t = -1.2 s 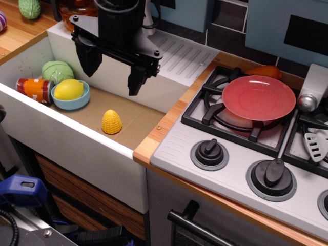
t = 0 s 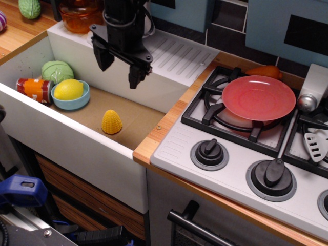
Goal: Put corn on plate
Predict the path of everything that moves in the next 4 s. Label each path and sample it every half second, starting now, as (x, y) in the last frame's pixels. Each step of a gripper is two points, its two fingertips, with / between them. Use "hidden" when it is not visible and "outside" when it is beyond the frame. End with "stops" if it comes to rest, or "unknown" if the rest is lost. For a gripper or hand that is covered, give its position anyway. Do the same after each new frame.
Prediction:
yellow toy corn: (112, 122) (112, 122) (112, 122) (112, 122) (111, 122) (112, 116) (126, 90) (192, 58) (266, 42)
black robot gripper: (104, 71)/(133, 88) (97, 90)/(124, 106) (91, 106)/(117, 122) (87, 115)/(112, 131) (92, 119)/(114, 132) (99, 118)/(115, 126) (112, 91)/(131, 102) (176, 62)/(201, 74) (248, 48)/(280, 59)

